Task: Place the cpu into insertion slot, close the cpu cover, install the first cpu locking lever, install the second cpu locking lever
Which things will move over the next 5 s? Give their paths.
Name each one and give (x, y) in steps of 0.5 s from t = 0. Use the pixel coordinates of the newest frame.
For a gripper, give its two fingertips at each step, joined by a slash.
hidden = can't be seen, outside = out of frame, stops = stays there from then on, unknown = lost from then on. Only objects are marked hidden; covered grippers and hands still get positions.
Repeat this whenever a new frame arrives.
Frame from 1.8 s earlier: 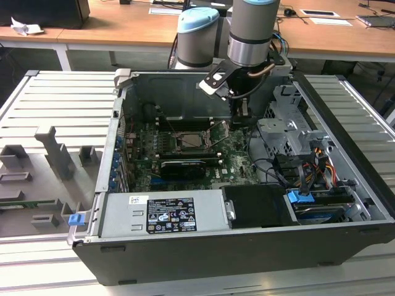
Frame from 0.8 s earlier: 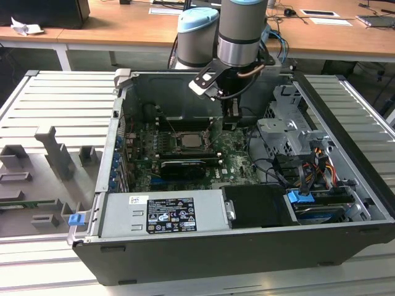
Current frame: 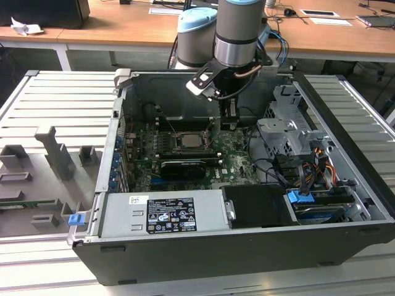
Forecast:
gripper: (224, 131)/(224, 131) (224, 131)/(224, 131) (223, 131)/(223, 131) (222, 131)/(222, 131) (221, 131)/(221, 131) (220, 131)/(220, 131) (220, 131)/(220, 131) (219, 131)/(219, 131) (217, 132)/(217, 131) stops

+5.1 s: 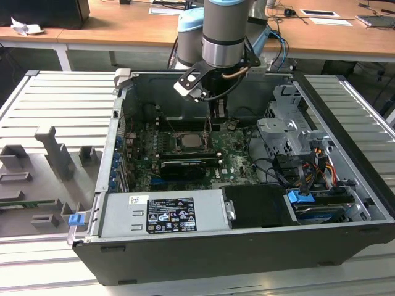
metal CPU socket cover: (207, 131) (201, 135) (195, 139) (192, 141) stops
gripper: (215, 132)/(215, 132) (213, 132)/(213, 132) (212, 132)/(212, 132) (211, 132)/(211, 132) (210, 132)/(210, 132) (210, 132)/(209, 132) (209, 132)/(209, 132) (208, 132)/(208, 132) (207, 133)/(207, 132) (206, 133)/(206, 132) (202, 133)/(202, 133)

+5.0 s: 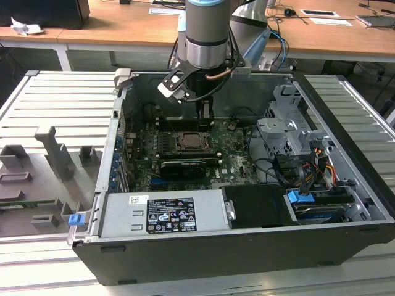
gripper: (202, 133)/(202, 133) (201, 133)/(201, 133) (200, 133)/(200, 133) (197, 133)/(197, 133) (195, 133)/(195, 133) (191, 133)/(191, 133) (190, 133)/(189, 133) (190, 130)/(190, 130) (190, 129)/(190, 129) (190, 128)/(190, 128) (190, 125)/(190, 125)

